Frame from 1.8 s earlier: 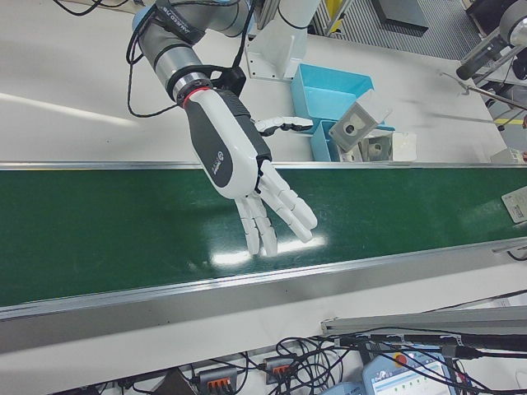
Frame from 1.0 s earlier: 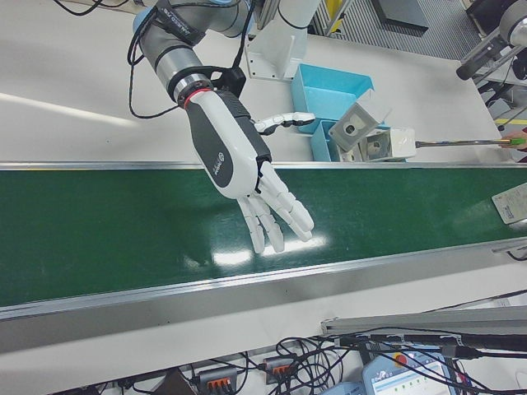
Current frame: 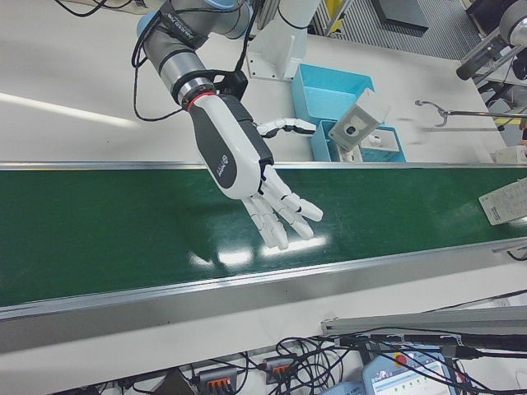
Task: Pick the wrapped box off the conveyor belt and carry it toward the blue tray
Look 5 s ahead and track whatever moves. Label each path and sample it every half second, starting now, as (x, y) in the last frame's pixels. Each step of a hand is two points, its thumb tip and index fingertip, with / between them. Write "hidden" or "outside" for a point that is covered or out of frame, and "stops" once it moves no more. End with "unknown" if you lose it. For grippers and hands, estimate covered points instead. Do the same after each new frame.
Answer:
plastic-wrapped white box: (514, 201) (509, 200) (504, 200) (498, 200) (491, 200) (485, 201) (478, 201) (470, 202) (462, 202) (453, 203) (444, 203)
white box with circle print: (360, 120) (359, 116) (358, 113) (429, 130) (487, 143) (490, 144) (491, 144) hidden hidden hidden hidden
white product box: (375, 145) (375, 145) (375, 145) (375, 145) (375, 145) (375, 145) (375, 145) (376, 145) (377, 146) (418, 146) (473, 145)
metal reacher with green handle: (478, 114) (457, 115) (436, 116) (473, 116) (503, 114) (504, 103) (478, 113) (464, 123) (462, 129) (483, 119) (504, 102)
white robot hand: (316, 129)/(322, 217) (316, 130)/(322, 218) (316, 131)/(323, 219) (321, 130)/(329, 215) (325, 130)/(335, 213) (327, 136)/(336, 217) (328, 139)/(337, 219) (325, 137)/(333, 225) (319, 131)/(325, 233) (319, 143)/(324, 233) (321, 157)/(326, 229)
human hand holding reacher: (524, 123)/(523, 132) (508, 121)/(504, 128) (493, 119)/(485, 125) outside outside outside outside outside outside outside outside

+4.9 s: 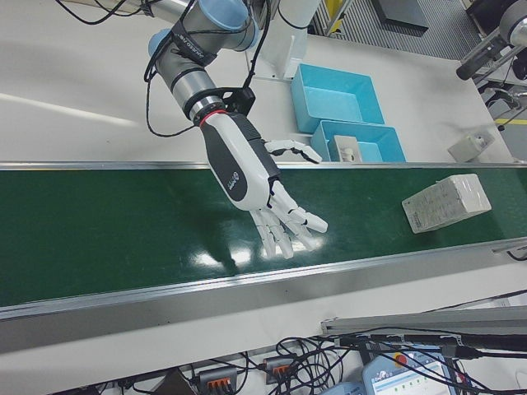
plastic-wrapped white box: (446, 203) (437, 204) (427, 204) (417, 205) (407, 206) (398, 206) (388, 206) (377, 207) (365, 207) (353, 208) (341, 208)
white product box: (471, 146) (482, 145) (500, 145) (520, 147) (514, 148) stops
metal reacher with green handle: (512, 102) (472, 101) (448, 100) stops
white robot hand: (321, 160)/(327, 228) (318, 143)/(323, 235) (316, 133)/(321, 239) (317, 134)/(321, 238) (314, 132)/(317, 232) (319, 125)/(326, 221) (330, 114)/(342, 206) (330, 113)/(343, 203) (313, 127)/(323, 217) (297, 141)/(302, 231) (291, 152)/(294, 242)

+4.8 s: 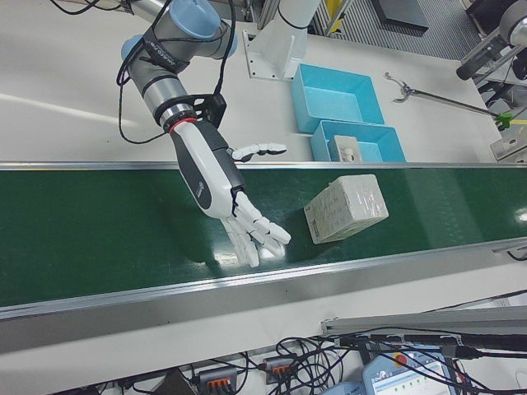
plastic-wrapped white box: (346, 208) (334, 208) (322, 208) (311, 208) (303, 206) (330, 172) (366, 131) (402, 89) (404, 82) (398, 84) (392, 86)
white robot hand: (287, 149)/(290, 239) (297, 156)/(301, 246) (307, 162)/(311, 253) (314, 167)/(320, 249) (317, 170)/(325, 228) (343, 139)/(356, 189) (374, 99)/(394, 146) (406, 60)/(431, 103) (410, 53)/(431, 94) (406, 55)/(420, 93) (403, 56)/(410, 92)

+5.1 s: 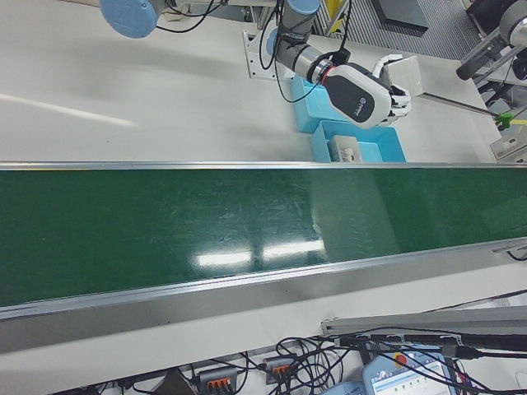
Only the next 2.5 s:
plastic-wrapped white box: (390, 86) (390, 84) (385, 91) (382, 111) (378, 132) (375, 149)
white robot hand: (402, 57)/(408, 91) (400, 54)/(413, 93) (396, 49)/(431, 105) (399, 48)/(437, 96) (403, 46)/(442, 88) (405, 44)/(446, 81)

